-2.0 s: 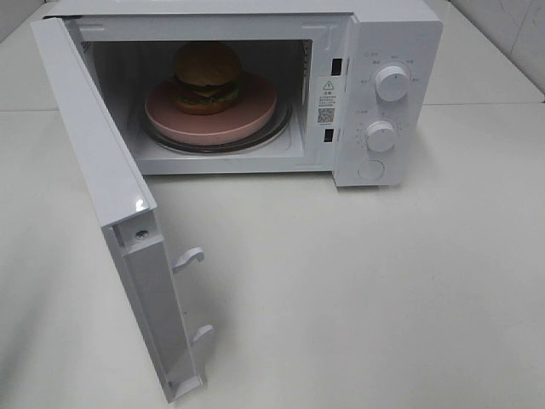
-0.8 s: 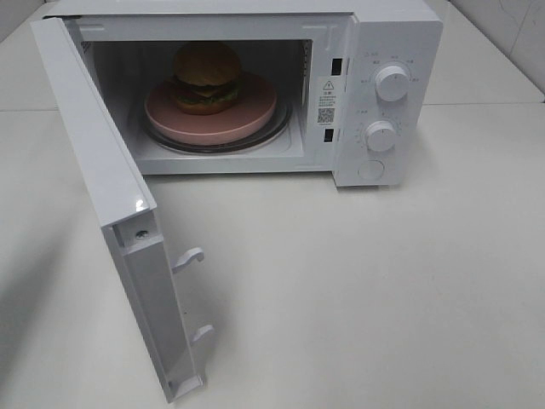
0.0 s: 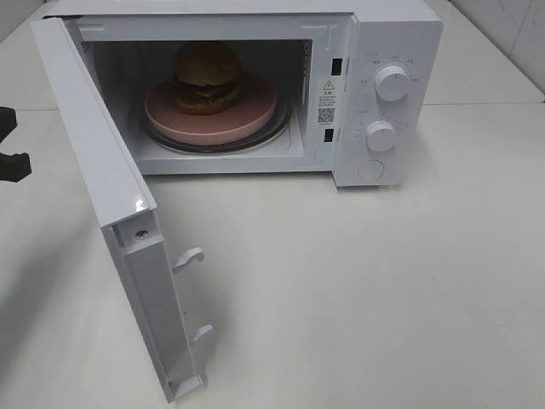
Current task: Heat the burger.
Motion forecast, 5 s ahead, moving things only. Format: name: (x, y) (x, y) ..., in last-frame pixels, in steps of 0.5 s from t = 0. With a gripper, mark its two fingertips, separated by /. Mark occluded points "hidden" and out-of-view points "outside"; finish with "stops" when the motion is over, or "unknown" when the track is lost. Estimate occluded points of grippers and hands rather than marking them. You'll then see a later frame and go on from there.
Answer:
white microwave door: (116, 193) (116, 193) (156, 175) (175, 158) (194, 141) (201, 126) (205, 112) (205, 110) stops
left gripper: (28, 165)/(14, 118) (66, 182)/(59, 131) (82, 187)/(77, 135) (109, 172)/(100, 125) (136, 156)/(122, 114) (164, 145)/(147, 104) (193, 134)/(171, 94) (210, 133)/(189, 91) (227, 133)/(208, 88) (244, 132)/(226, 85) (257, 123)/(236, 81)

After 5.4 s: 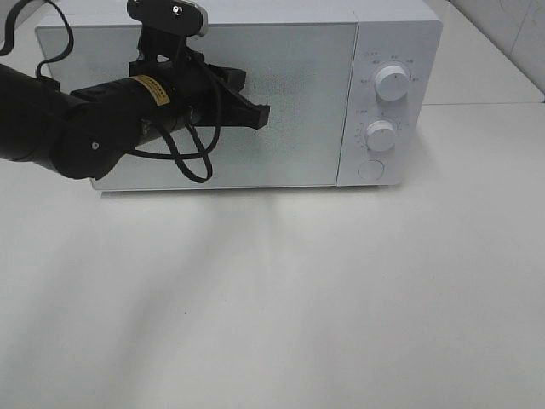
left gripper: (267, 115)/(244, 78) (250, 120)/(225, 84) (232, 125)/(206, 90) (201, 161)/(184, 116) (130, 190)/(122, 151) (2, 205)/(0, 201) outside outside outside outside outside

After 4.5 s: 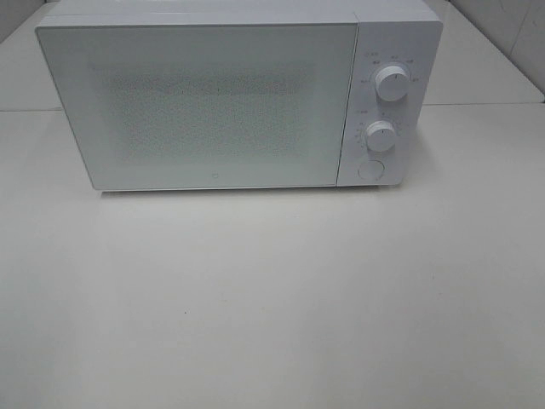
right gripper: outside outside outside outside outside outside outside outside outside (499, 109)/(543, 116) (443, 146)/(506, 149)

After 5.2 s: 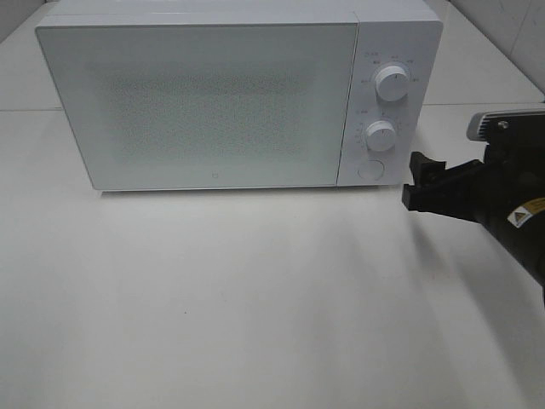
right gripper: (416, 158)/(487, 160) (374, 142)/(447, 144) (354, 132)/(424, 134) (350, 134)/(419, 135) (346, 136)/(415, 137) (346, 137)/(411, 138) (359, 135)/(401, 136) (367, 129)/(393, 141) (374, 124)/(386, 147) (381, 122)/(376, 151) (385, 122)/(373, 151)

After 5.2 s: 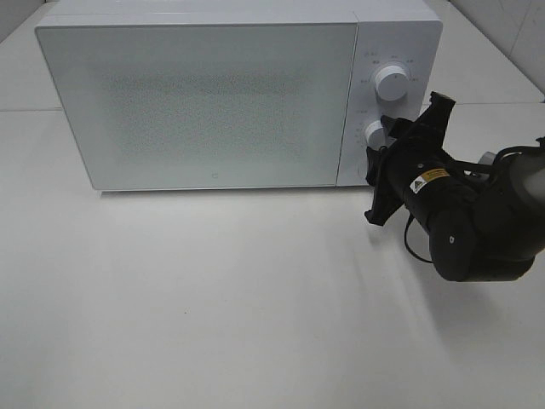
right gripper: (387, 122)/(371, 151) (383, 120)/(367, 153) (376, 116)/(356, 158) (383, 115)/(358, 174) (407, 121)/(397, 183) (423, 124)/(434, 173) (418, 136)/(430, 149) (376, 189)/(385, 193) outside outside outside

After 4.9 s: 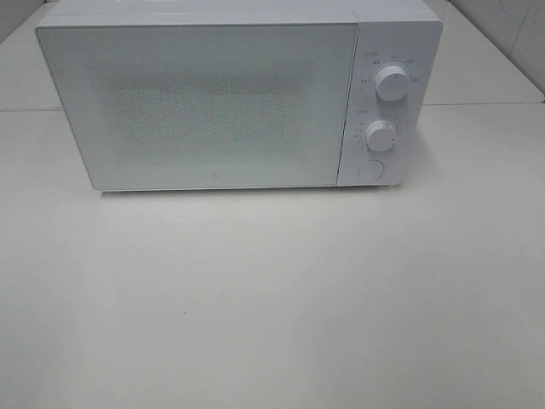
right gripper: outside outside outside outside outside outside outside outside (516, 104)/(533, 108) (470, 133)/(483, 138) (425, 162)/(433, 168)

